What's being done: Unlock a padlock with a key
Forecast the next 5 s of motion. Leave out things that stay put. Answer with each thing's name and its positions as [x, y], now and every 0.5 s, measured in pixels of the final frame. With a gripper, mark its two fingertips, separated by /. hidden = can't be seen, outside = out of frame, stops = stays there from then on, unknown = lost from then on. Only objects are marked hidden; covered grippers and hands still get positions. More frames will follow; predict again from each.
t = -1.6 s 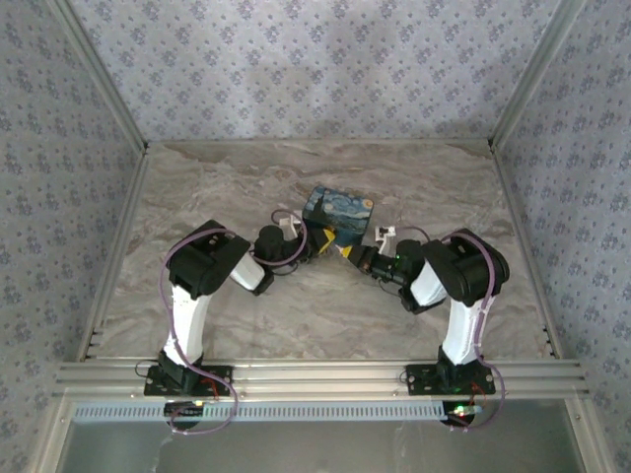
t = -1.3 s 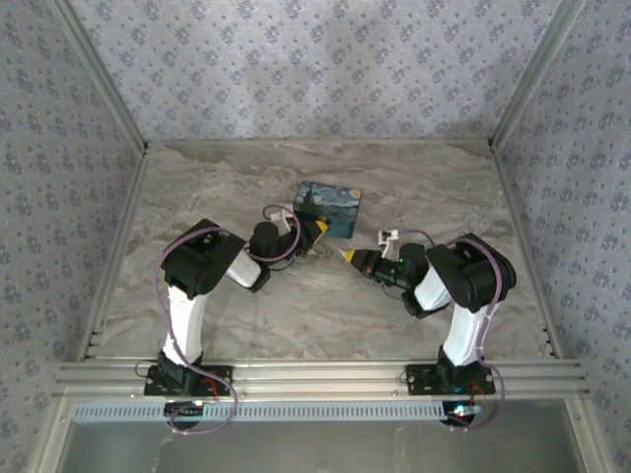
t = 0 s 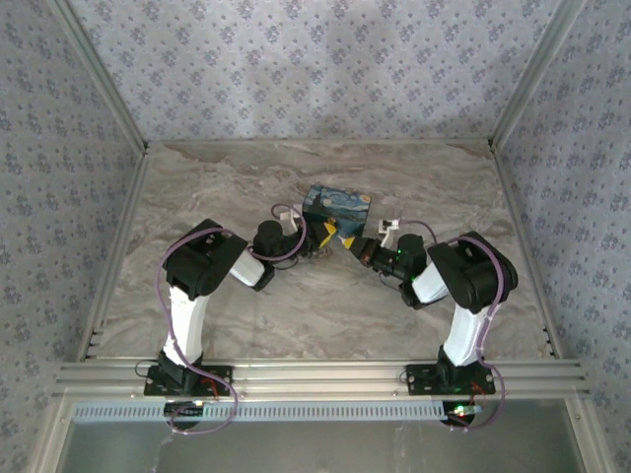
robot's right gripper: [346, 242]/[346, 242] [344, 242]/[344, 242] [345, 241]/[345, 242] [345, 240]/[345, 240] [344, 236]/[344, 236] [345, 229]/[345, 230] [341, 231]/[341, 231] [338, 226]/[338, 227] [346, 233]/[349, 238] [335, 243]/[343, 243] [335, 246]/[347, 242]

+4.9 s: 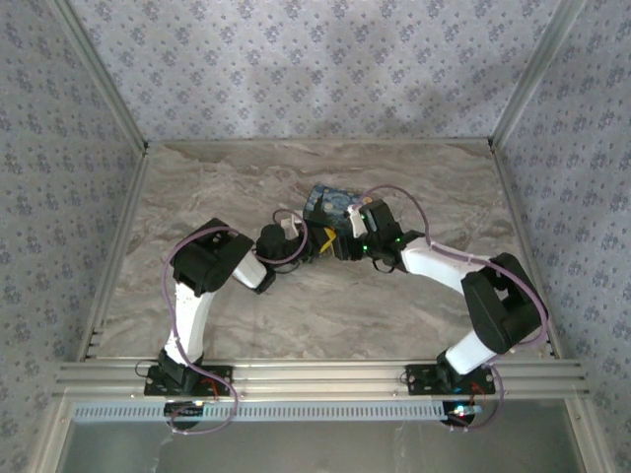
robot's left gripper: [334, 233]/[334, 231] [334, 233]/[334, 232] [334, 234]/[335, 233] [334, 234]/[334, 233] [332, 234]/[332, 233] [332, 234]/[332, 232] [331, 233]/[332, 232] [331, 232]/[331, 231] [328, 242]/[330, 236] [317, 243]/[319, 236] [295, 212]/[305, 206]
robot's right gripper: [334, 246]/[346, 242] [331, 247]/[342, 241] [330, 245]/[339, 239] [329, 245]/[339, 238] [332, 243]/[334, 242] [329, 244]/[337, 238] [329, 245]/[338, 238] [334, 243]/[335, 242] [336, 251]/[337, 250] stops

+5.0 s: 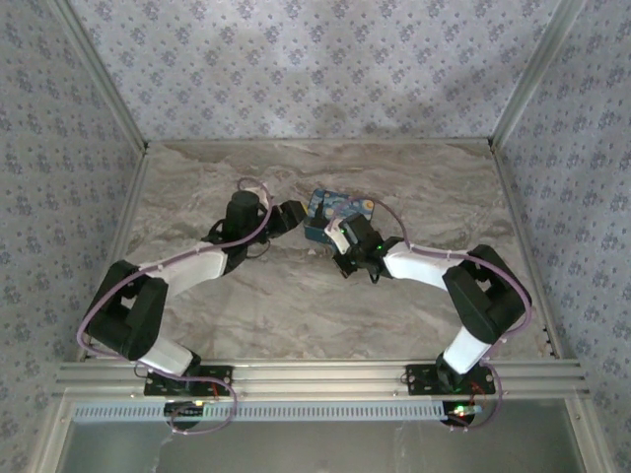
Starry Night tin box: [338, 220] [337, 223] [336, 225] [335, 228] [335, 228] [336, 229] [338, 231] stops
robot's left gripper: [295, 213]/[305, 206] [287, 223]/[301, 216] [293, 220]/[308, 214] [295, 222]/[307, 218] [299, 223]/[307, 220] stops
robot's right gripper: [338, 255]/[338, 255] [336, 264]/[336, 263] [336, 268]/[336, 267] [334, 270]/[334, 270] [335, 270]/[336, 270] [330, 268]/[330, 268] [327, 268]/[327, 267] [326, 267]/[326, 267] [331, 266]/[332, 265] [329, 269]/[329, 268] [325, 267]/[325, 267]

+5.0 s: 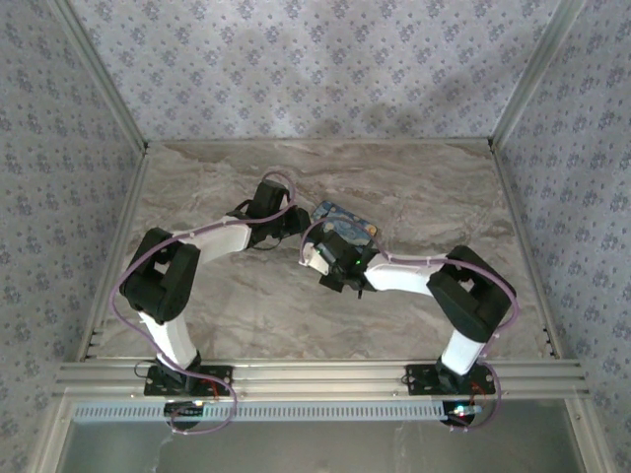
robot's left gripper: [303, 221]/[308, 219] [305, 222]/[310, 220] [306, 219]/[309, 217] [306, 214]/[309, 213] [306, 212]/[308, 211] [310, 215]/[313, 214] [313, 214]/[315, 213] [313, 214]/[315, 213] [296, 224]/[305, 219] [277, 229]/[291, 222] [272, 234]/[287, 226]
robot's right gripper: [325, 267]/[325, 267] [331, 270]/[332, 269] [326, 265]/[326, 265] [324, 259]/[324, 259] [327, 257]/[327, 257] [336, 267]/[337, 266] [327, 262]/[327, 261] [321, 257]/[321, 256] [331, 253]/[332, 252] [393, 244]/[394, 244] [409, 264]/[410, 264]

